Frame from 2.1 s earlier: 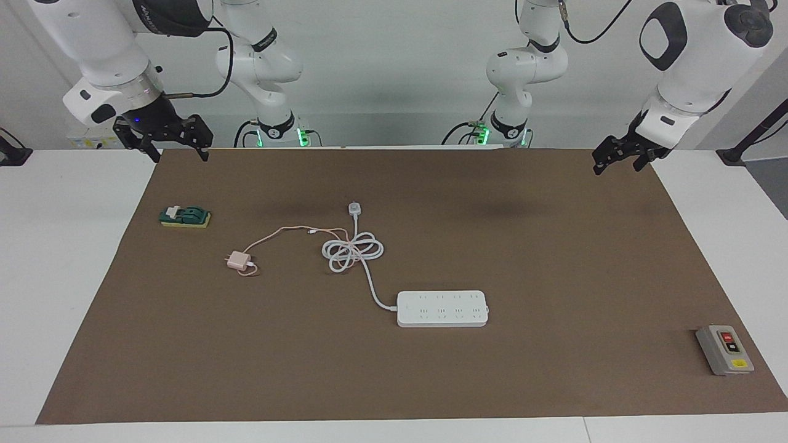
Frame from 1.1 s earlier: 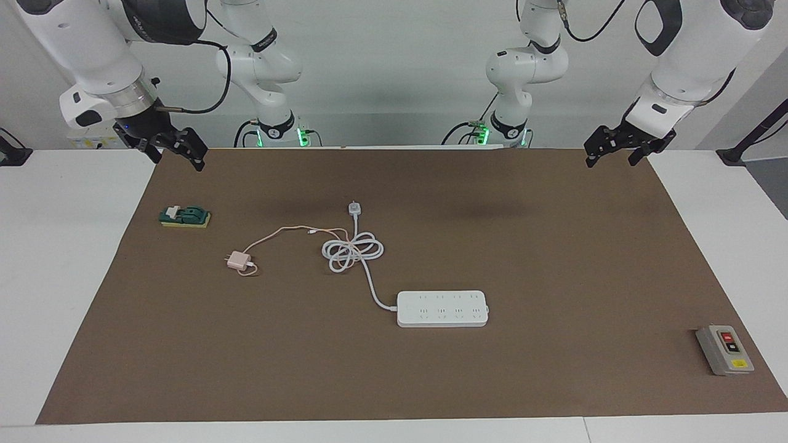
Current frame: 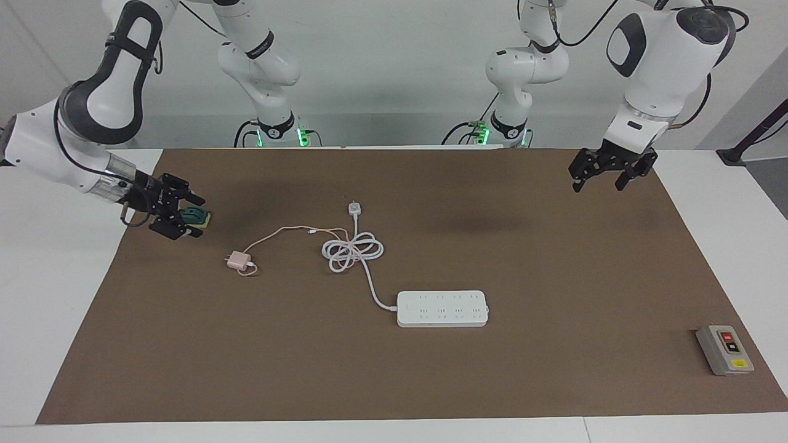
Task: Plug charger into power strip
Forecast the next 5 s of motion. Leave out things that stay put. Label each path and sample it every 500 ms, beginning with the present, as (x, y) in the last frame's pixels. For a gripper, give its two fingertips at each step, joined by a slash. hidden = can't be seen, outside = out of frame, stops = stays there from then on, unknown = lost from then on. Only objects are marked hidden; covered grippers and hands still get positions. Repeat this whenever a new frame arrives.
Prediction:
pink charger: (239, 260) (239, 260) (239, 260) (239, 260) (239, 260) (243, 257) (243, 257) (271, 250) (320, 237) (371, 225) (404, 223)
robot's left gripper: (578, 190)/(618, 188) (550, 184)/(583, 187) (527, 173)/(545, 187) (500, 177)/(508, 196) (495, 172)/(499, 192) (471, 178)/(468, 195) (448, 200)/(443, 219) (450, 201)/(442, 222) (445, 203)/(437, 225) (444, 205)/(435, 226) (444, 212)/(437, 234)
robot's right gripper: (204, 206)/(201, 235) (217, 225)/(211, 256) (225, 239)/(218, 268) (235, 244)/(228, 273) (240, 244)/(234, 272) (244, 252)/(242, 266) (244, 252)/(242, 266) (266, 245)/(264, 260) (322, 232)/(323, 249) (373, 220)/(377, 235) (404, 213)/(409, 228)

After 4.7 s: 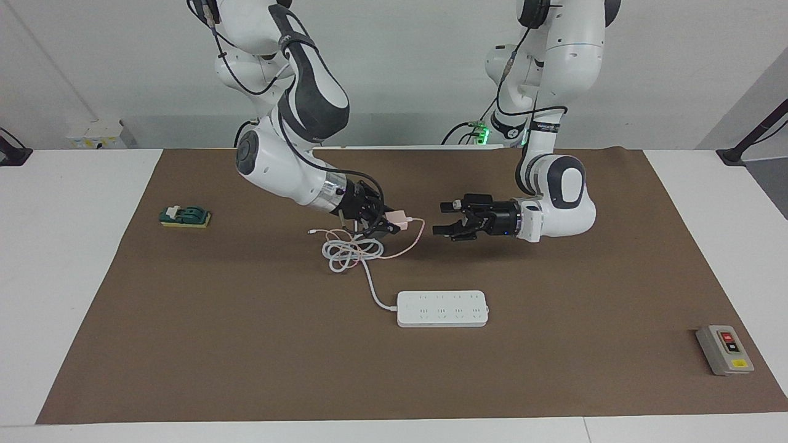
pink charger: (395, 219) (412, 228) (427, 232) (433, 231) (434, 232) (435, 234) (435, 237) (437, 241) (464, 241) (526, 227) (577, 207)
robot's left gripper: (444, 208)/(436, 230) (444, 213)/(437, 235) (444, 215)/(438, 238) (440, 215)/(435, 238) (438, 219)/(434, 239) (433, 226)/(432, 233) (433, 226)/(431, 233) (436, 230)/(435, 237) (456, 235)/(458, 243) (525, 216)/(531, 223) (569, 198)/(579, 201)
robot's right gripper: (392, 215)/(397, 230) (411, 220)/(416, 236) (421, 229)/(426, 246) (428, 226)/(432, 242) (428, 226)/(433, 242) (429, 228)/(433, 245) (427, 223)/(433, 249) (419, 221)/(426, 255) (384, 221)/(385, 257) (304, 214)/(300, 249) (238, 196)/(260, 215)

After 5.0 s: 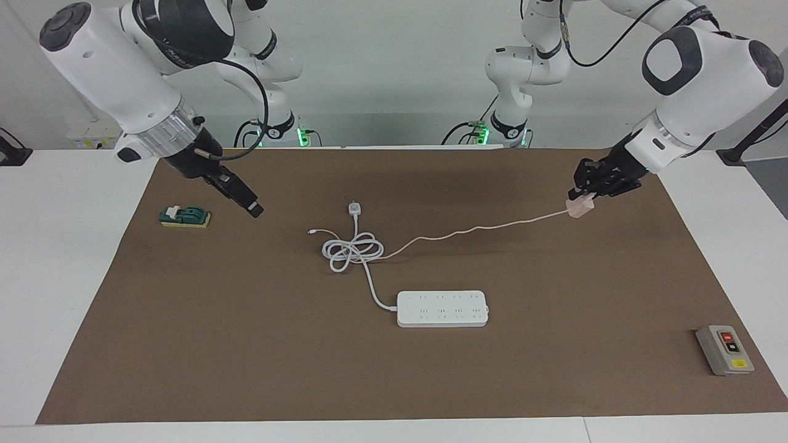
pink charger: (580, 206) (590, 193) (591, 190) (590, 190) (570, 212) (533, 247) (517, 277) (510, 298) (502, 302) (494, 301) (486, 299)
robot's left gripper: (572, 197)/(582, 200) (584, 179)/(594, 180) (586, 180)/(596, 178) (579, 183)/(584, 177) (575, 209)/(574, 200) (525, 253)/(522, 243) (505, 289)/(501, 278) (508, 302)/(504, 292) (497, 306)/(493, 296) (491, 305)/(487, 294) (483, 302)/(479, 292)
robot's right gripper: (234, 195)/(258, 213) (168, 192)/(213, 193) (161, 155)/(206, 153) (149, 154)/(196, 154) stops

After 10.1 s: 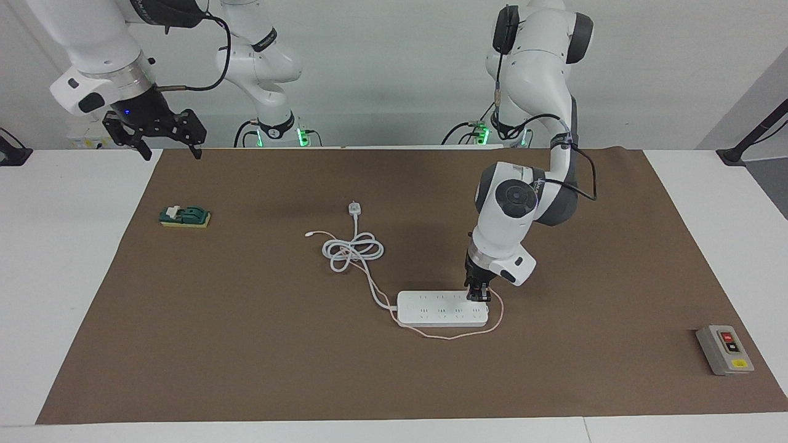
robot's left gripper: (471, 297)/(469, 287) (471, 297)/(469, 287) (471, 297)/(469, 287) (470, 298)/(469, 288) (470, 298)/(469, 286) (478, 305)/(476, 272) (522, 270)/(530, 237) (594, 227)/(617, 206) (650, 169)/(683, 158) (608, 163)/(642, 156) (592, 167)/(630, 164)

